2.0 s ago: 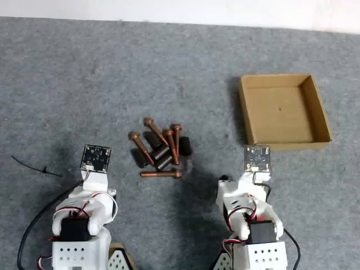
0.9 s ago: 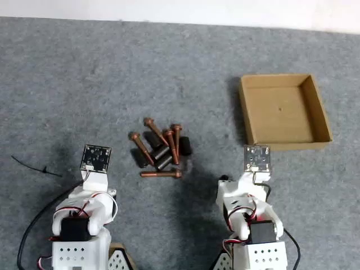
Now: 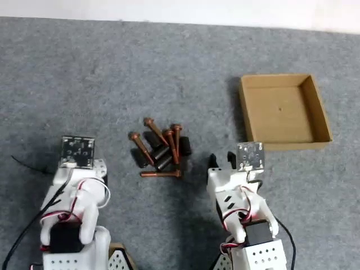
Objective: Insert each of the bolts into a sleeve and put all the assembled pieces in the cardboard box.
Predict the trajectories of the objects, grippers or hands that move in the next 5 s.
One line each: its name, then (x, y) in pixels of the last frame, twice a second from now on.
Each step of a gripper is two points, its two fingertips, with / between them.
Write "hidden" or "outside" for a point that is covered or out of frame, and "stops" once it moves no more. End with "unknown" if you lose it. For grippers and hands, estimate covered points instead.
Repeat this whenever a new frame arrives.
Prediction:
left gripper: (84, 172)/(94, 172) (92, 154)/(104, 154) (100, 136)/(113, 136) (99, 129)/(113, 128) (96, 127)/(110, 126) (93, 128)/(107, 126) (93, 128)/(108, 126) (94, 128)/(108, 126) (94, 128)/(108, 126) (103, 132)/(117, 132) (113, 137)/(127, 138)
right gripper: (213, 155)/(231, 152) (221, 152)/(239, 151) (230, 149)/(248, 150) (236, 154)/(254, 156) (214, 150)/(230, 149) (181, 141)/(195, 136) (180, 145)/(194, 142) (181, 147)/(194, 144) (181, 147)/(191, 145) (192, 146)/(202, 143) (203, 144)/(213, 141)

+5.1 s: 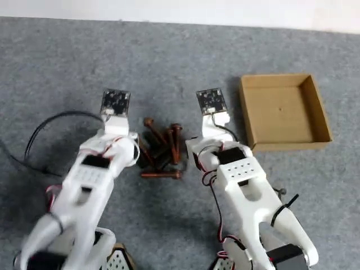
copper bolt: (142, 148) (142, 148) (142, 148) (142, 148) (142, 148) (142, 148) (136, 152) (136, 152) (135, 152) (133, 152) (126, 145)
black sleeve: (139, 158) (139, 158) (139, 158) (139, 158) (139, 158) (139, 158) (129, 163) (129, 163) (128, 163) (126, 164) (123, 164)
left gripper: (115, 138)/(129, 139) (123, 144)/(136, 145) (133, 147)/(145, 149) (133, 147)/(146, 147) (133, 148)/(145, 146) (132, 147)/(144, 143) (128, 148)/(141, 145) (128, 148)/(140, 145) (128, 148)/(138, 146) (129, 148)/(135, 147) (122, 140)/(128, 140)
right gripper: (205, 144)/(215, 141) (208, 143)/(218, 140) (208, 142)/(219, 140) (208, 142)/(219, 140) (208, 142)/(219, 140) (208, 142)/(219, 140) (208, 142)/(219, 140) (208, 142)/(219, 140) (207, 142)/(218, 140) (206, 143)/(216, 140) (194, 143)/(205, 140)

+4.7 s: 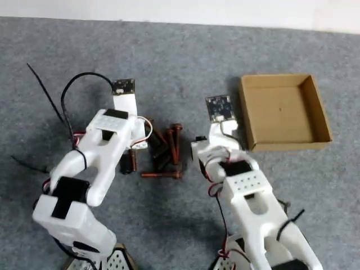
black sleeve: hidden (188, 145) (178, 149) (165, 155) (160, 155) stops
copper bolt: (132, 152) (120, 139) (113, 130) (109, 124) (108, 123) (126, 128) (136, 130) (138, 135) (138, 138) (136, 131) (143, 134)
left gripper: (128, 147)/(134, 147) (116, 134)/(122, 134) (108, 126)/(115, 124) (104, 121)/(111, 118) (101, 119)/(108, 114) (120, 122)/(126, 117) (131, 125)/(137, 119) (132, 129)/(139, 124) (133, 131)/(140, 127) (131, 126)/(137, 121) (136, 128)/(143, 123)
right gripper: (202, 143)/(213, 140) (187, 143)/(198, 139) (171, 147)/(182, 142) (157, 152)/(168, 146) (149, 151)/(160, 144) stops

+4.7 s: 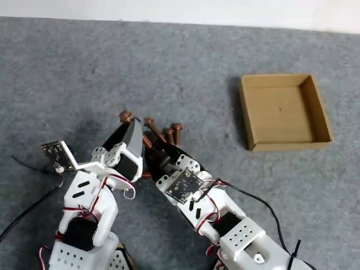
black sleeve: (160, 156) (162, 154) (164, 151) (164, 150) (163, 150) (207, 130) (242, 115) hidden hidden (276, 118) (275, 117)
copper bolt: (136, 129) (146, 136) (157, 143) (161, 146) (163, 148) (207, 129) (247, 112) (267, 104) hidden (274, 120) (274, 120)
left gripper: (130, 124)/(137, 119) (139, 131)/(146, 126) (148, 138)/(155, 132) (129, 133)/(145, 121) (103, 125)/(129, 105) (96, 120)/(111, 112) (92, 117)/(97, 118) (95, 117)/(101, 118) (96, 117)/(101, 118) (96, 116)/(101, 118) (91, 116)/(96, 118)
right gripper: (147, 151)/(158, 143) (150, 151)/(161, 142) (154, 151)/(164, 141) (153, 150)/(164, 141) (152, 150)/(163, 140) (199, 128)/(210, 123) (241, 110)/(252, 109) (262, 103)/(273, 105) (259, 108)/(273, 111) (188, 137)/(201, 135) (159, 159)/(171, 154)

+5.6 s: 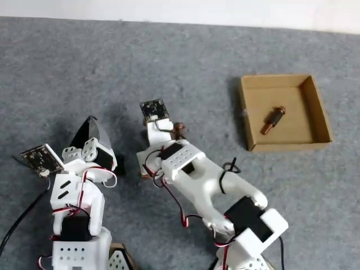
black sleeve: hidden hidden hidden hidden (200, 162) (220, 165) (220, 165) (220, 164) (220, 163) (224, 160) (228, 156)
left gripper: (89, 116)/(94, 118) (89, 116)/(94, 118) (89, 116)/(94, 118) (89, 116)/(94, 118) (89, 116)/(94, 118) (90, 116)/(95, 118) (90, 116)/(95, 118) (91, 116)/(96, 118) (91, 116)/(96, 118) (91, 116)/(96, 118) (97, 118)/(102, 119)
right gripper: (156, 165)/(168, 158) (160, 164)/(172, 157) (162, 166)/(172, 158) (169, 167)/(177, 158) (201, 165)/(209, 157) (219, 168)/(228, 161) (217, 166)/(228, 162) (216, 165)/(228, 163) (216, 165)/(228, 162) (221, 163)/(231, 157) (227, 157)/(236, 151)

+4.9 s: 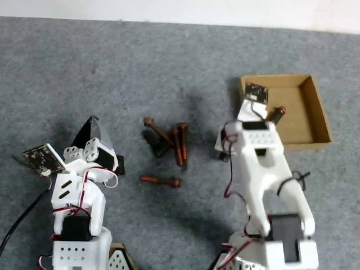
black sleeve: (228, 156) hidden (231, 140) (229, 138) (229, 138) (229, 138) (229, 138) (230, 138) (230, 138) stops
left gripper: (91, 116)/(96, 118) (122, 123)/(127, 124) (138, 140)/(143, 141) (137, 156)/(144, 159) (150, 174)/(155, 184) (155, 174)/(156, 187) (158, 175)/(159, 187) (160, 175)/(162, 187) (161, 176)/(163, 187) (162, 178)/(163, 186) (163, 178)/(164, 184)
right gripper: (227, 159)/(236, 152) (228, 150)/(237, 145) (226, 139)/(237, 138) (224, 136)/(236, 136) (224, 136)/(236, 136) (224, 136)/(236, 136) (224, 136)/(236, 136) (225, 136)/(236, 136) (225, 136)/(236, 136) stops

